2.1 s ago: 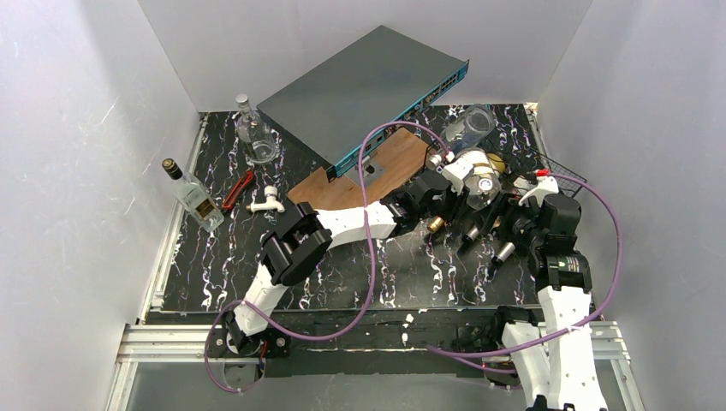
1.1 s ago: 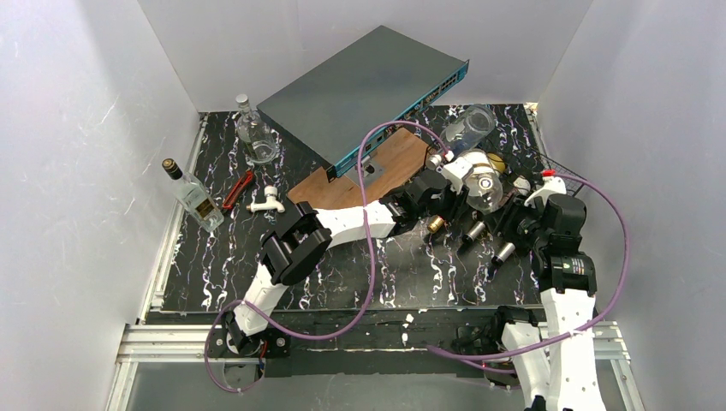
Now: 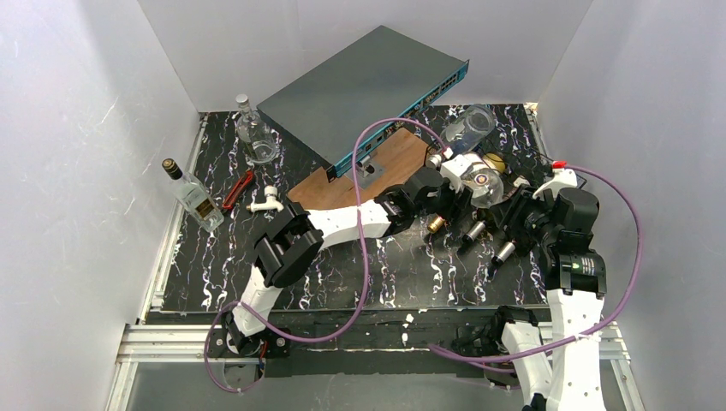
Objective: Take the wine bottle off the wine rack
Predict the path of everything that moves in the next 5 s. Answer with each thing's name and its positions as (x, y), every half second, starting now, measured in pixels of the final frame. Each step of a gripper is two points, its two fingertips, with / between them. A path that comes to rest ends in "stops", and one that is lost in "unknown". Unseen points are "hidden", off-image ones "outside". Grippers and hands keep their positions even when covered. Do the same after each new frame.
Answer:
clear glass bottle with brown stopper: (480, 181) (478, 179) (478, 179) (478, 179) (479, 179) (481, 179) (482, 179) (483, 180) (483, 181) (479, 185) (471, 193)
robot's left gripper: (461, 198)/(475, 209) (454, 192)/(469, 216) (446, 186)/(456, 220) (459, 173)/(467, 207) (466, 164)/(473, 196) (470, 162)/(476, 194) (471, 162)/(477, 194) (472, 165)/(478, 197) (474, 166)/(480, 198) (473, 166)/(478, 199) (468, 173)/(474, 206)

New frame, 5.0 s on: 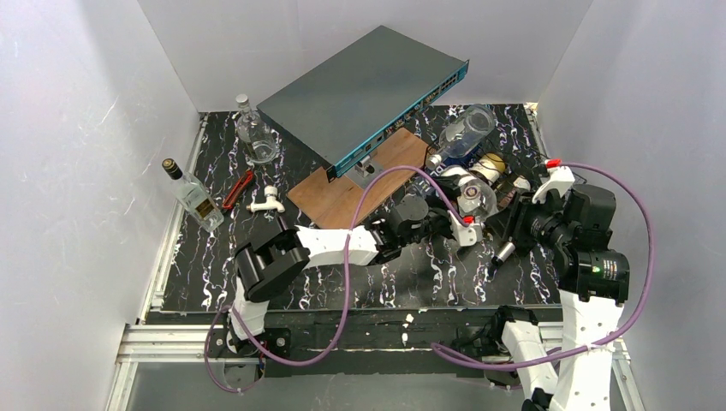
clear glass bottle with brown stopper: (471, 193) (459, 202) (447, 211) (433, 222) (414, 230) (406, 234) (404, 237) stops
robot's left gripper: (464, 179)/(469, 212) (449, 188)/(456, 220) (440, 198)/(447, 229) (430, 207)/(437, 237) (414, 214)/(423, 244) (405, 221)/(416, 251) (403, 226)/(415, 255) stops
robot's right gripper: (486, 219)/(499, 219) (478, 226)/(490, 225) (471, 232)/(482, 229) (463, 235)/(472, 232) (446, 239)/(455, 234) (438, 243)/(447, 237) (435, 244)/(444, 238) (425, 247)/(436, 237) (414, 247)/(426, 233) (410, 245)/(423, 229) (403, 229)/(418, 211)

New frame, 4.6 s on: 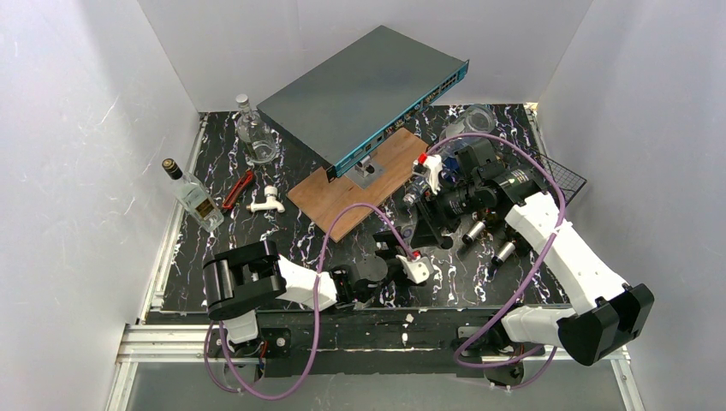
clear glass bottle with brown stopper: (403, 240) (401, 240) (396, 237) (391, 232) (386, 234) (383, 242) (381, 247) (381, 249) (378, 249) (370, 249) (362, 249)
robot's left gripper: (403, 230)/(418, 259) (399, 227)/(416, 255) (388, 226)/(410, 251) (376, 229)/(401, 251) (370, 233)/(397, 252) (366, 236)/(391, 256) (367, 226)/(393, 243) (359, 222)/(391, 235) (370, 217)/(398, 227) (375, 223)/(385, 226) (351, 227)/(361, 231)
robot's right gripper: (410, 245)/(423, 229) (403, 229)/(418, 211) (414, 195)/(429, 180) (430, 187)/(446, 175) (437, 194)/(452, 183) (443, 200)/(457, 187) (449, 200)/(463, 186) stops

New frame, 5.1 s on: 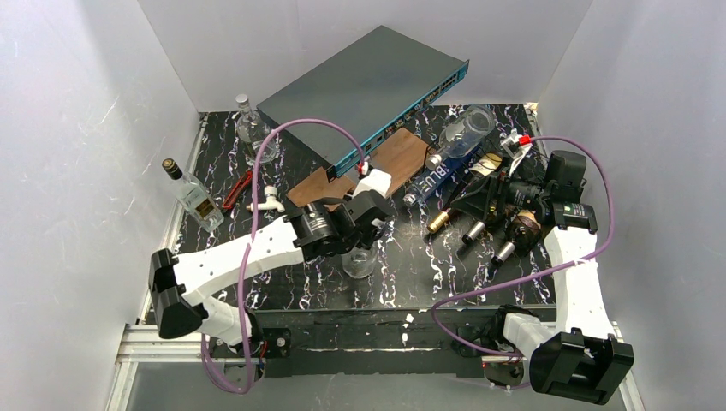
clear glass bottle with brown stopper: (360, 249) (306, 243) (272, 225) (252, 204) (245, 189) (242, 180) stops
white plastic faucet: (267, 202) (267, 202) (267, 201) (268, 198) (270, 191) stops
robot's left gripper: (358, 226)/(368, 230) (302, 219)/(312, 221) (256, 203)/(266, 202) (233, 178)/(242, 175) (227, 159)/(236, 156) (223, 154)/(240, 149) (218, 163)/(250, 152) (240, 195)/(270, 184) (267, 219)/(291, 208) (293, 241)/(315, 240) (312, 252)/(331, 255)
robot's right gripper: (452, 202)/(465, 188) (451, 202)/(465, 190) (451, 201)/(464, 190) (451, 201)/(464, 190) (451, 201)/(464, 190) (452, 201)/(465, 189) (452, 201)/(465, 189) (453, 203)/(468, 189) (456, 210)/(473, 194) (461, 211)/(479, 196) (465, 210)/(484, 197)

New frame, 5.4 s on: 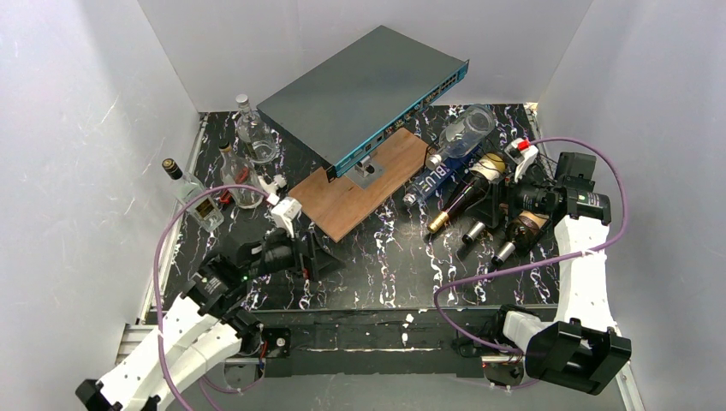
clear glass bottle with silver cap: (464, 133) (464, 133) (464, 133) (464, 133) (464, 133) (464, 133) (465, 132) (468, 134) (474, 138) (481, 143) (491, 151)
robot's right gripper: (466, 210)/(485, 197) (464, 197)/(482, 188) (444, 177)/(466, 175) (433, 154)/(458, 163) (429, 145)/(451, 162) (428, 148)/(443, 163) (431, 153)/(439, 163) (437, 157)/(443, 166) (451, 159)/(457, 169) (474, 163)/(481, 171) (481, 171)/(488, 179)

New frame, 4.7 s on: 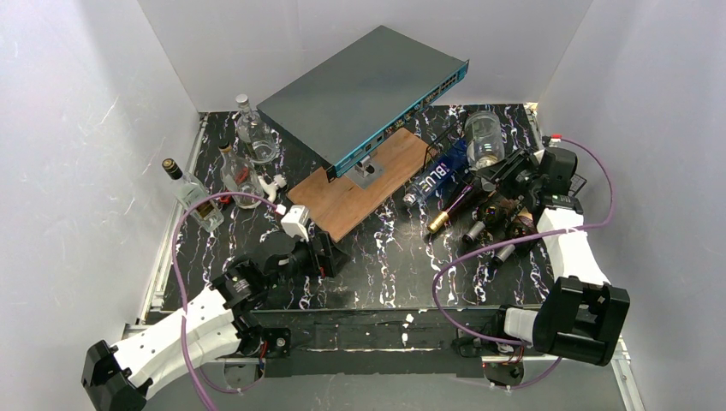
clear glass bottle with silver cap: (483, 144) (495, 154) stops
robot's left gripper: (325, 255)/(351, 258) (338, 259)/(361, 264) (346, 262)/(368, 269) (349, 262)/(372, 270) (353, 264)/(375, 274) (373, 257)/(397, 277) (416, 222)/(439, 245) (441, 188)/(464, 208) (463, 163)/(483, 174) stops
robot's right gripper: (481, 171)/(488, 179) (486, 184)/(493, 192) (476, 184)/(482, 192) (466, 181)/(478, 199) (465, 180)/(477, 199) (471, 179)/(488, 188) (487, 178)/(509, 181) (503, 171)/(525, 178) (513, 166)/(533, 174) (517, 166)/(536, 175) (519, 166)/(536, 175)

